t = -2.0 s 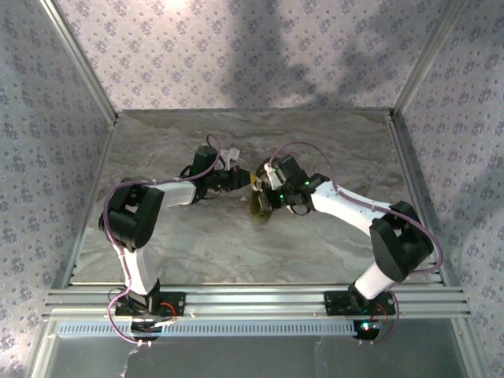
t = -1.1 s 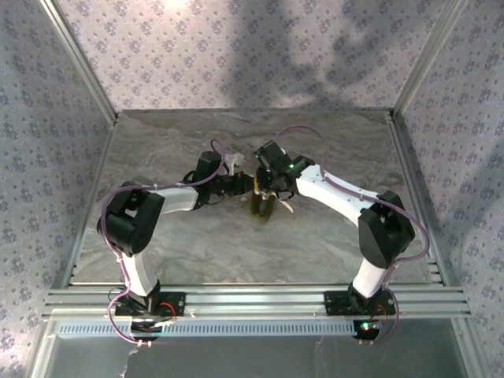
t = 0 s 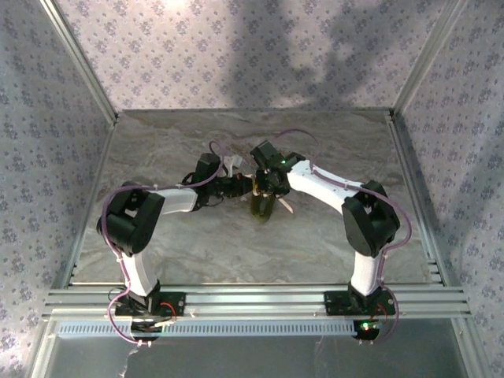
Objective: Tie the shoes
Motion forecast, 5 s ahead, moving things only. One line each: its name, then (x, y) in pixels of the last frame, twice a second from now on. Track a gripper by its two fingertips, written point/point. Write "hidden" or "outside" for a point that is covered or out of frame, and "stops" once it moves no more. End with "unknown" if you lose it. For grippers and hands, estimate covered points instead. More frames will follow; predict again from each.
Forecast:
robot's left gripper: (256, 186)/(256, 186) (256, 185)/(256, 185) (250, 182)/(250, 182) (246, 176)/(246, 176) (242, 179)/(242, 179) (252, 173)/(252, 173) (253, 175)/(253, 175) (255, 186)/(255, 186) stops
robot's right gripper: (264, 187)/(271, 187) (266, 187)/(267, 187) (273, 182)/(273, 182) (288, 187)/(288, 187) (296, 190)/(296, 190) (288, 190)/(288, 191) (268, 196)/(280, 194) (271, 180)/(279, 180) (268, 188)/(276, 187) stops

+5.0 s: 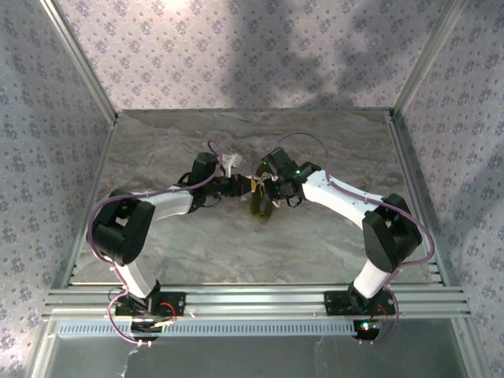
robot's left gripper: (255, 185)/(255, 185) (255, 185)/(255, 185) (253, 184)/(253, 184) (246, 174)/(246, 174) (241, 169)/(241, 169) (234, 174)/(234, 174) (239, 176)/(239, 176) stops
robot's right gripper: (271, 191)/(278, 190) (273, 192)/(275, 192) (281, 189)/(282, 189) (284, 188)/(284, 188) (292, 183)/(292, 183) (305, 184)/(305, 184) (282, 185)/(288, 184) (277, 185)/(286, 182) (269, 183)/(279, 178) (265, 184)/(273, 180) (268, 182)/(270, 181)

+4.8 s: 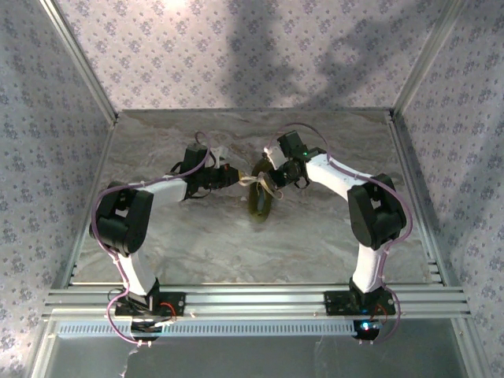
robot's left gripper: (241, 177)/(241, 177) (240, 177)/(240, 177) (233, 175)/(233, 175) (231, 178)/(231, 178) (230, 179)/(230, 179) (236, 181)/(241, 181) (197, 163)/(222, 163) (150, 183)/(180, 180) (152, 192)/(180, 194) (150, 182)/(177, 184) (147, 180)/(173, 179)
robot's right gripper: (267, 182)/(271, 181) (270, 179)/(270, 179) (278, 180)/(278, 180) (284, 180)/(284, 180) (289, 180)/(289, 180) (285, 180)/(288, 179) (290, 163)/(320, 158) (335, 164)/(364, 171) (344, 178)/(372, 184) (336, 179)/(364, 180) (338, 180)/(365, 181)

